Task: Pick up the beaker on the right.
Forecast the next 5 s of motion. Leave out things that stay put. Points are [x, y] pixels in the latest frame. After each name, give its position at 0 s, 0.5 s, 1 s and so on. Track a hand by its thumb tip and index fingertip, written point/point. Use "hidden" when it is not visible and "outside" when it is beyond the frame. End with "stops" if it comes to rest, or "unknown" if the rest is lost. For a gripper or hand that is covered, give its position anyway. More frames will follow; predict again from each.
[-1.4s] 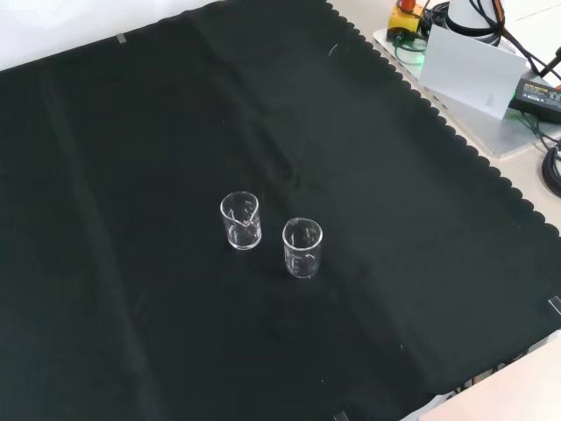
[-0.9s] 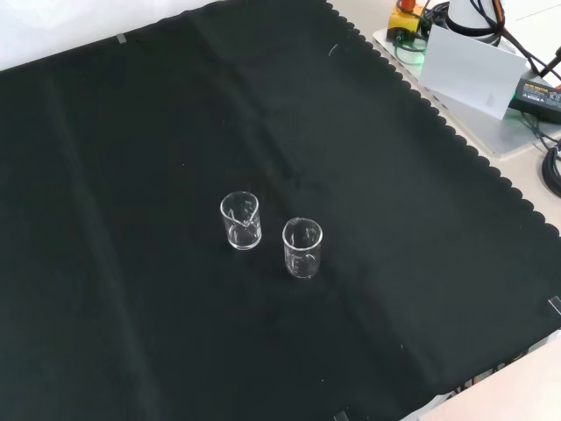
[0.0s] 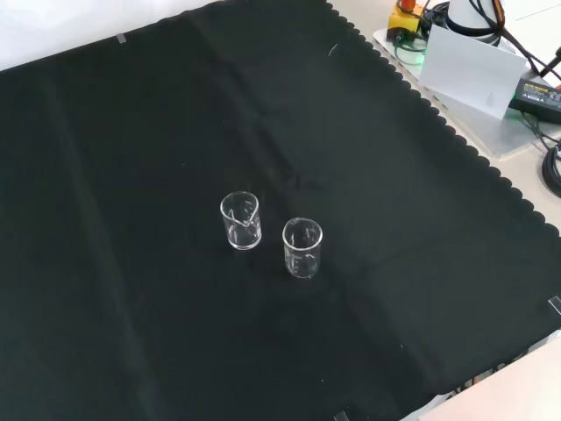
white and black robot hand: outside outside [287, 5]/[230, 0] [260, 62]/[208, 60] [260, 90]/[201, 88] [262, 133]/[201, 137] [262, 158]/[201, 169] [265, 170]/[203, 183] [265, 180]/[204, 196] [261, 190]/[199, 207] [264, 199]/[202, 218]

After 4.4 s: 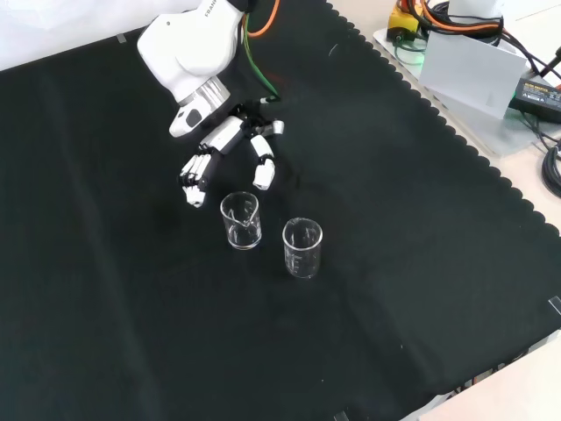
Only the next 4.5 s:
clear glass beaker: [241, 221] [241, 221] [241, 221] [241, 221] [241, 221] [241, 221] [243, 220] [245, 216] [244, 206] [245, 196]
white and black robot hand: [260, 188]/[198, 204] [264, 198]/[202, 218] [265, 203]/[204, 222] [266, 207]/[206, 226] [267, 211]/[208, 229] [266, 214]/[210, 231] [267, 219]/[218, 233] [270, 220]/[228, 230] [270, 210]/[227, 219] [272, 200]/[228, 209]

